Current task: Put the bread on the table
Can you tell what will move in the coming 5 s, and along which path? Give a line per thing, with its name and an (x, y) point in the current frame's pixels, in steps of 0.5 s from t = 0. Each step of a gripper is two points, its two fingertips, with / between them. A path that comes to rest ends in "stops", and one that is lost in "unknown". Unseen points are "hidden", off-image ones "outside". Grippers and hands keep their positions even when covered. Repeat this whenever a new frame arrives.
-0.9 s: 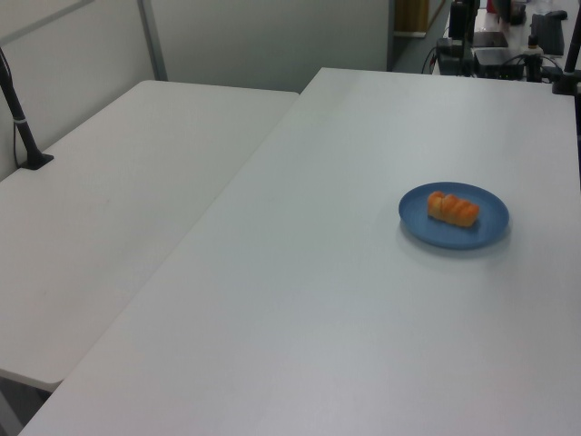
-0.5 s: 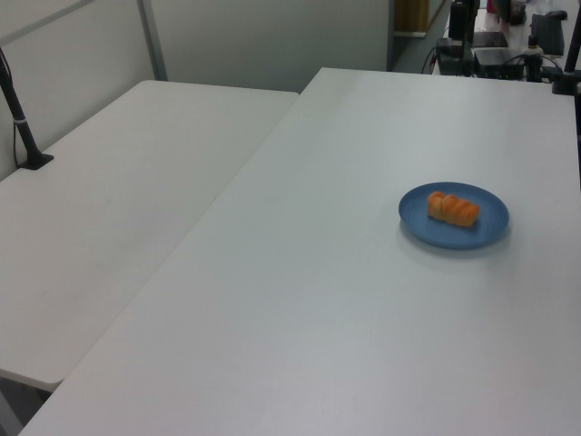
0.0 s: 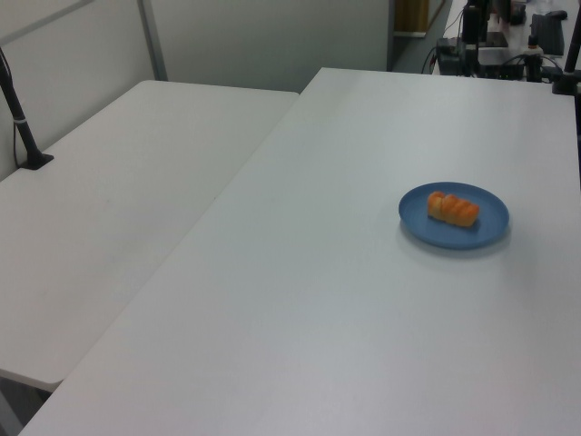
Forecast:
golden bread roll: (453, 209) (453, 209) (453, 209) (453, 209) (453, 209) (454, 209) (453, 206) (452, 177) (452, 107) (429, 88) (378, 100)
gripper: (481, 41)/(471, 60) (485, 47)/(476, 67) (471, 99)/(460, 120) (465, 146)/(448, 167) (460, 183)/(444, 204) (459, 200)/(444, 219) (454, 207)/(447, 216) (454, 175)/(446, 184) (457, 98)/(450, 107) (430, 87)/(426, 96) (380, 99)/(374, 107)

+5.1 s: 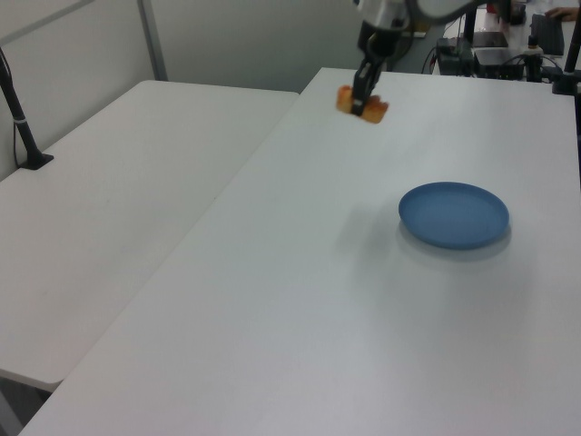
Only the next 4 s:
golden bread roll: (362, 104) (321, 137) (302, 172) (300, 192) stops
gripper: (363, 105)/(357, 113) (321, 138)/(314, 146) (303, 170)/(297, 179) (304, 187)/(295, 200) (306, 181)/(293, 200) (307, 146)/(293, 164) (379, 96)/(367, 113) (442, 69)/(430, 86) (468, 63)/(457, 80)

